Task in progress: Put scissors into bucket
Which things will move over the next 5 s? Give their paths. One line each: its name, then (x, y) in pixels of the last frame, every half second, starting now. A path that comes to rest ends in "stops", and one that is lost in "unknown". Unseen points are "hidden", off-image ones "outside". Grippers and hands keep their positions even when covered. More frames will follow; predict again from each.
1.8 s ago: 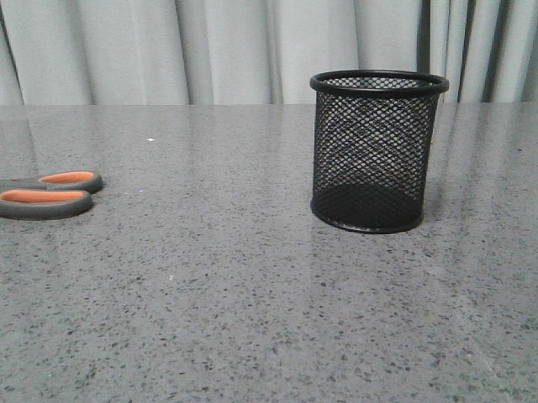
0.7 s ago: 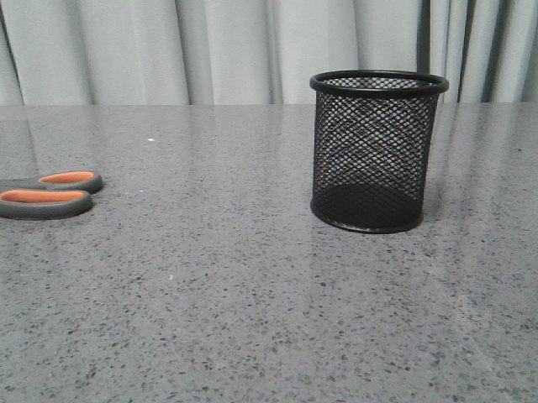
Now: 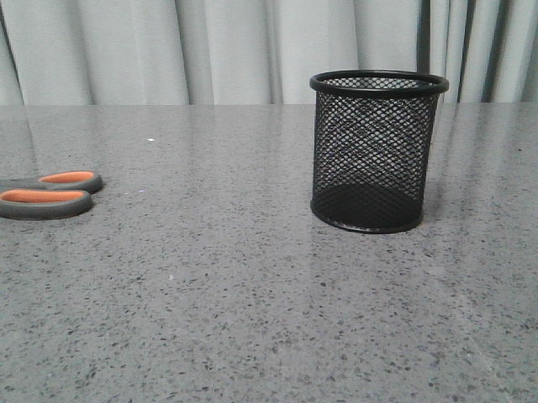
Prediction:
grey and orange scissors: (44, 195) (44, 195) (44, 195) (44, 195) (44, 195) (44, 195) (44, 195) (44, 195) (47, 194) (55, 120) hidden

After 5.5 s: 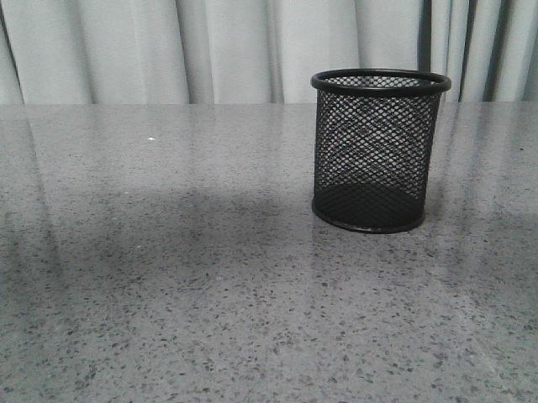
grey and orange scissors: hidden hidden hidden hidden hidden (415, 36) (422, 47) (439, 58) (444, 69) (444, 77) (444, 77)

